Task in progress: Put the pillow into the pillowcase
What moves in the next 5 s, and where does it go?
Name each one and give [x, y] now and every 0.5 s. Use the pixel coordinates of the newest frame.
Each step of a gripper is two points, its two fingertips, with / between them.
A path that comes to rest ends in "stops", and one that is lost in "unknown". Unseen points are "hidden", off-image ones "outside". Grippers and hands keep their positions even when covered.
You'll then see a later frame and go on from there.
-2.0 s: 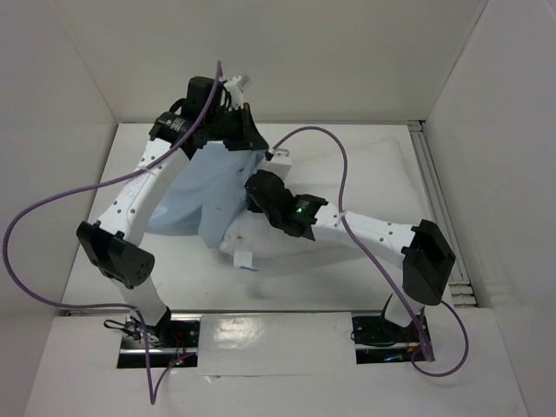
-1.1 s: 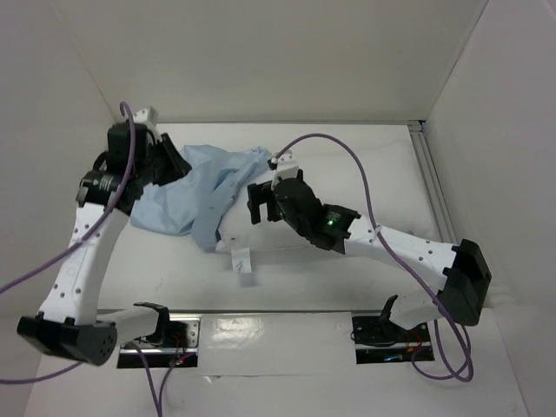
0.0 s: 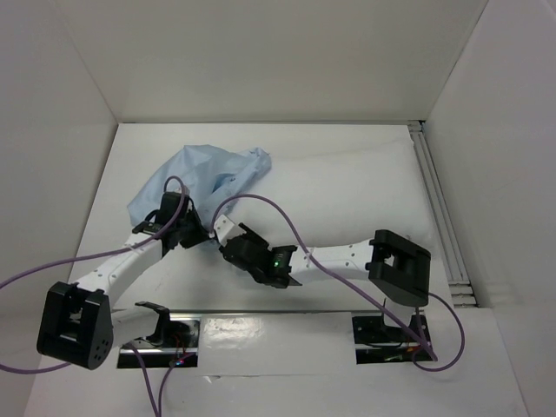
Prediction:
white pillow: [330, 200] [322, 198] [308, 195] [310, 193] [313, 193] [315, 193] [316, 195] [314, 197] [312, 194] [312, 193] [291, 197]
light blue pillowcase: [195, 190] [195, 182] [188, 182] [188, 183] [188, 185] [189, 190] [186, 191] [190, 192] [206, 188] [207, 179] [197, 168]
robot's left gripper: [208, 237]/[208, 237] [208, 225]/[208, 225] [212, 212]/[212, 212] [218, 215]/[218, 215] [222, 215]/[222, 215] [197, 183]/[211, 182] [221, 180]/[242, 178] [232, 177]/[232, 177] [306, 159]/[306, 159] [275, 167]/[295, 170] [194, 158]/[194, 158]
robot's right gripper: [241, 246]/[250, 234] [236, 209]/[236, 209] [220, 191]/[220, 191] [223, 185]/[223, 185] [222, 180]/[222, 180] [232, 186]/[251, 181] [331, 168]/[361, 175] [374, 192]/[390, 202] [363, 174]/[363, 174] [334, 211]/[346, 216] [322, 157]/[356, 164]

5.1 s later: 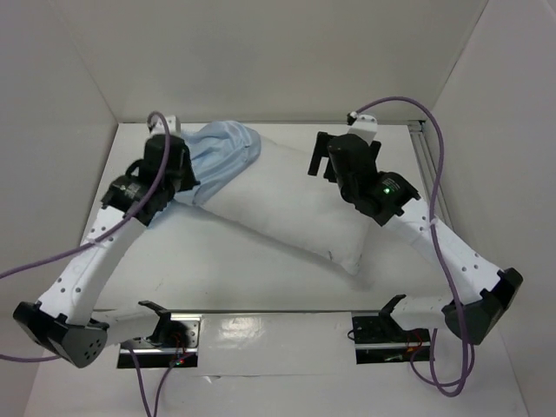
white pillow: [288, 198] [288, 198] [288, 198] [285, 197] [280, 176] [275, 155] [275, 163] [298, 171] [302, 201] [296, 200] [292, 202]
light blue pillowcase: [195, 167] [190, 166] [191, 162] [192, 160] [192, 156] [193, 151] [187, 169] [211, 154] [216, 159] [207, 179] [208, 176]
robot's left gripper: [193, 174]/[193, 174] [199, 206]/[209, 204] [194, 198]/[205, 196] [199, 193]/[199, 193] [201, 193]/[201, 193] [235, 143]/[235, 143] [240, 203]/[240, 203] [287, 130]/[287, 130] [236, 215]/[256, 213] [223, 150]/[246, 149] [247, 146]/[253, 146]
robot's right gripper: [317, 158]/[351, 163] [292, 177]/[324, 175] [291, 178]/[323, 175] [291, 182]/[322, 178] [264, 216]/[286, 201] [285, 140]/[285, 140] [279, 177]/[279, 177] [309, 140]/[309, 140] [290, 200]/[292, 200] [309, 170]/[342, 178] [372, 200]/[393, 220]

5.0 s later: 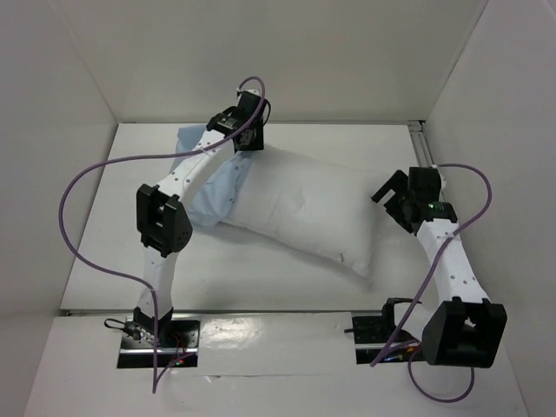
white pillow: [294, 202] [275, 202] [283, 192] [265, 198] [268, 198] [267, 198] [265, 198] [262, 198] stops
light blue pillowcase: [208, 176] [202, 171] [212, 170] [189, 155] [191, 151] [191, 151] [195, 146] [201, 142] [200, 142] [203, 136] [205, 135]
robot's left gripper: [244, 146]/[256, 145] [270, 150]/[270, 150] [285, 140]/[285, 140] [259, 138]/[272, 140] [190, 220]/[210, 215] [181, 207]/[195, 200] [174, 201]/[189, 190] [177, 189]/[186, 184] [177, 195]/[193, 186] [174, 187]/[191, 179] [181, 171]/[183, 170]
robot's right gripper: [374, 198]/[396, 218] [335, 194]/[335, 194] [336, 174]/[336, 174] [342, 173]/[370, 186] [341, 192]/[369, 203] [333, 201]/[361, 211] [327, 208]/[355, 217] [324, 210]/[351, 218] [319, 213]/[347, 220] [317, 214]/[344, 220] [307, 222]/[334, 225]

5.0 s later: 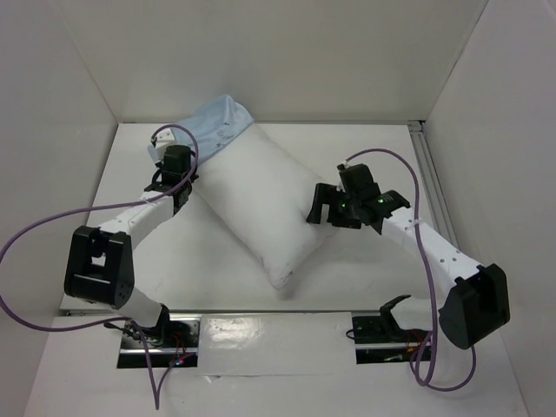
white pillow: [260, 196] [258, 195] [254, 190] [275, 153] [273, 166] [273, 177] [279, 177] [281, 191] [280, 200] [280, 200] [281, 191]
light blue pillowcase: [204, 136] [209, 133] [214, 129] [196, 149] [172, 182] [159, 202] [172, 193] [181, 193] [184, 192] [185, 190] [189, 181]
robot's left gripper: [181, 170]/[183, 170] [176, 174]/[193, 167] [193, 166]/[193, 166] [209, 141]/[209, 141] [193, 152]/[193, 152] [236, 135]/[237, 135] [226, 108]/[246, 108] [168, 180]/[195, 170] [141, 234]/[160, 211] [159, 238]/[173, 215] [166, 200]/[166, 200]
robot's right gripper: [308, 220]/[335, 224] [297, 241]/[320, 244] [286, 242]/[287, 242] [326, 158]/[326, 159] [355, 177]/[356, 177] [343, 187]/[343, 187] [361, 178]/[361, 178] [360, 182]/[380, 198] [362, 218]/[387, 233] [342, 234]/[363, 247] [340, 227]/[340, 227]

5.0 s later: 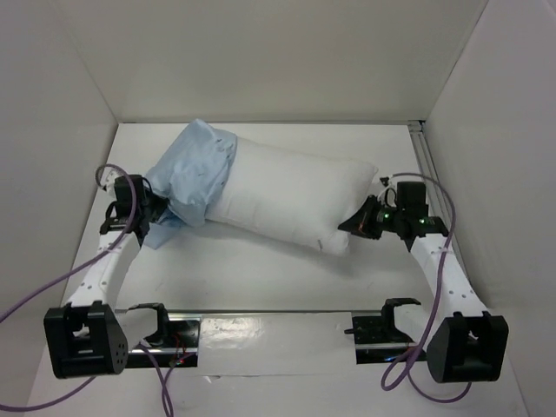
white pillow: [281, 191] [290, 215] [277, 217] [270, 187] [271, 186] [273, 185] [273, 184] [269, 193] [264, 219] [268, 194] [274, 166]
light blue pillowcase: [189, 181] [166, 218] [162, 224] [166, 196] [166, 203] [165, 210] [165, 209] [162, 204] [150, 223] [157, 213] [164, 195]
robot's left gripper: [166, 200]/[166, 200] [136, 164]/[136, 164] [178, 152]/[184, 148] [167, 131]/[189, 120] [136, 207]/[159, 185] [145, 256]/[165, 231] [173, 250]/[183, 235] [157, 209]/[157, 209] [152, 171]/[152, 171] [159, 136]/[177, 126] [161, 152]/[176, 147]
robot's right gripper: [340, 227]/[340, 227] [377, 209]/[377, 209] [361, 202]/[361, 202] [352, 178]/[352, 178] [350, 175]/[350, 175] [348, 174]/[348, 174] [346, 175]/[346, 175] [350, 188]/[350, 188] [363, 203]/[364, 204] [359, 152]/[382, 168] [349, 144]/[376, 154]

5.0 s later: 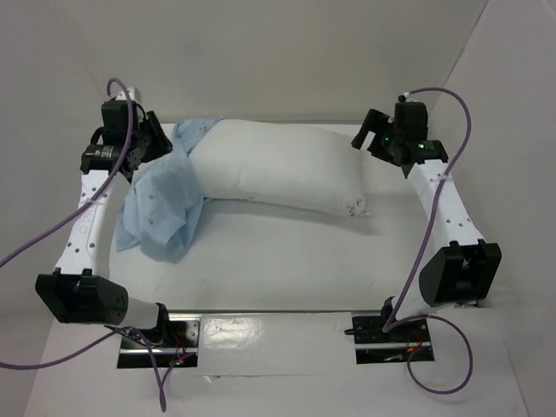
white pillow: [275, 166] [273, 172] [272, 174] [272, 174] [270, 174] [270, 174] [270, 175] [271, 174] [268, 169] [283, 172] [266, 194]
light blue pillowcase: [163, 195] [167, 196] [167, 196] [163, 193] [159, 181] [161, 183] [159, 186] [159, 186] [161, 179] [189, 203] [175, 211]
robot's left gripper: [159, 148]/[171, 143] [174, 180]/[195, 174] [175, 220]/[192, 213] [171, 218]/[171, 218] [114, 177]/[121, 172] [144, 187]/[171, 173] [164, 198]/[184, 191] [172, 193]/[172, 193] [230, 171]/[230, 171] [269, 173]/[279, 174] [216, 152]/[238, 150]
robot's right gripper: [353, 142]/[380, 154] [308, 165]/[336, 168] [308, 165]/[336, 168] [307, 167]/[335, 170] [306, 167]/[334, 170] [306, 170]/[334, 173] [306, 170]/[334, 173] [362, 175]/[387, 188] [323, 194]/[323, 194] [334, 167]/[334, 167] [329, 209]/[354, 219]

